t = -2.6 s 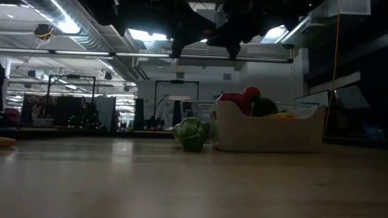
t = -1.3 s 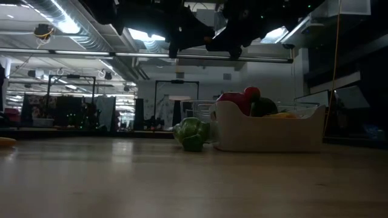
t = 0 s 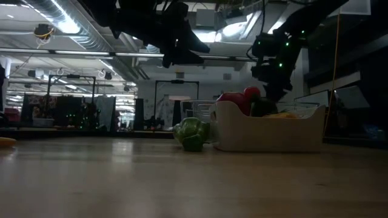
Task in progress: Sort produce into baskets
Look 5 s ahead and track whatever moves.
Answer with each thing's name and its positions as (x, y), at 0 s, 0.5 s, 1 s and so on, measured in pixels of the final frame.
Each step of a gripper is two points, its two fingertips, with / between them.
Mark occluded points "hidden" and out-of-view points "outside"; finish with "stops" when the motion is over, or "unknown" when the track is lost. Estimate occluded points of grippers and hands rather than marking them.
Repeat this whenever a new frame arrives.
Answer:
robot's left gripper: (204, 61)/(209, 52) (205, 61)/(210, 51) (205, 61)/(210, 51) (204, 61)/(208, 51) (139, 78)/(142, 67) (56, 105)/(60, 99) (16, 122)/(17, 121) (2, 139)/(3, 138) outside/(0, 146) stops
robot's right gripper: (266, 110)/(266, 110) (268, 130)/(268, 130) (268, 134)/(269, 134) (267, 135)/(270, 133) (267, 135)/(270, 133) (267, 135)/(270, 133) (267, 135)/(270, 133) (267, 135)/(270, 133) (267, 135)/(270, 133) (280, 137)/(282, 136) (270, 121)/(272, 120)

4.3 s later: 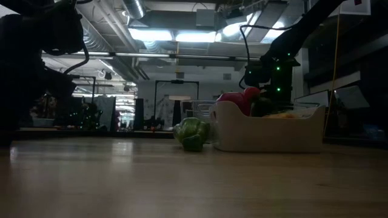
orange carrot: hidden hidden hidden hidden (40, 112) (110, 81) (180, 50) (181, 45) (182, 40) (183, 36) (183, 36)
robot's left gripper: outside outside outside (9, 140)/(9, 140) (66, 115)/(66, 115) (165, 61)/(165, 60) (185, 40)/(185, 39) (187, 33)/(187, 32) (188, 28)/(188, 27) (189, 23)/(189, 23) (189, 23)/(189, 23)
robot's right gripper: (276, 137)/(278, 135) (277, 128)/(279, 127) (267, 119)/(270, 118) (267, 119)/(269, 118) (261, 118)/(263, 118) (246, 93)/(249, 95) (209, 66)/(211, 72) (187, 43)/(187, 49) (181, 40)/(184, 47) (178, 36)/(180, 43) (177, 34)/(180, 42)

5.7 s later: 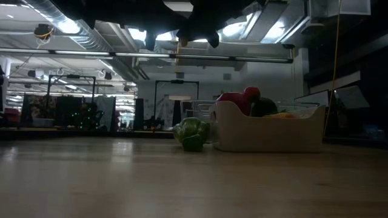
robot's left gripper: (189, 24)/(189, 23) (187, 33)/(189, 23) (185, 38)/(189, 27) (184, 41)/(188, 31) (184, 43)/(188, 32) (184, 43)/(188, 32) (182, 46)/(185, 36) (107, 72)/(98, 57) outside outside outside
robot's right gripper: (178, 36)/(179, 40) (181, 42)/(182, 45) (225, 80)/(226, 79) (259, 109)/(261, 109) (259, 125)/(261, 125) (261, 129)/(263, 129) stops

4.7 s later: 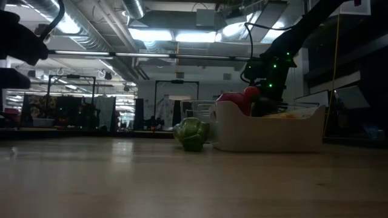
yellow-green fruit: hidden hidden hidden hidden (42, 81) (149, 63) (197, 42) hidden hidden hidden hidden
robot's left gripper: outside outside outside outside (7, 94)/outside (162, 67)/(161, 64) (202, 34)/(202, 30) outside outside outside outside
robot's right gripper: (261, 129)/(265, 129) (261, 129)/(265, 129) (261, 129)/(265, 129) (261, 126)/(264, 126) (245, 101)/(249, 103) (224, 83)/(226, 89) (204, 58)/(199, 63) (185, 43)/(181, 47) (158, 8)/(159, 11) outside/(156, 3) outside/(155, 2)

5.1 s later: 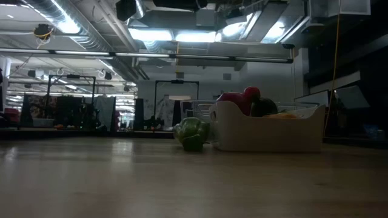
yellow-green fruit: hidden hidden (188, 35) (219, 76) hidden hidden hidden hidden hidden hidden hidden
robot's left gripper: outside outside outside (161, 6)/outside (160, 8)/outside (160, 8)/outside (143, 24)/(141, 8) (97, 38)/(81, 21) (33, 79)/outside outside outside
robot's right gripper: (155, 0)/(155, 2) (155, 0)/(155, 2) (180, 49)/(181, 48) (240, 96)/(240, 95) (270, 126)/(270, 125) (267, 131)/(267, 130) stops

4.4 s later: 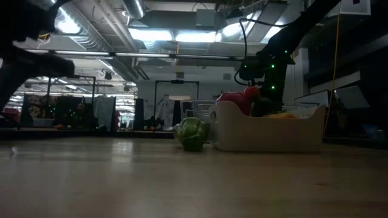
small dark red fruit: hidden hidden hidden hidden (209, 67) (215, 60) (222, 53) (216, 61) (216, 61) (216, 61) (219, 58)
robot's left gripper: outside outside outside (23, 145)/outside (170, 98)/(163, 100) (228, 53)/(230, 53) (225, 57)/(228, 56) (219, 64)/(222, 63) (219, 64)/(222, 62) (219, 64)/(223, 62) (222, 60)/(227, 57)
robot's right gripper: (266, 132)/(267, 130) (267, 132)/(267, 130) (256, 113)/(257, 111) (253, 91)/(255, 90) (244, 75)/(244, 80) (243, 51)/(238, 60) (238, 64)/(234, 69) (225, 50)/(227, 61) (218, 50)/(223, 60) stops

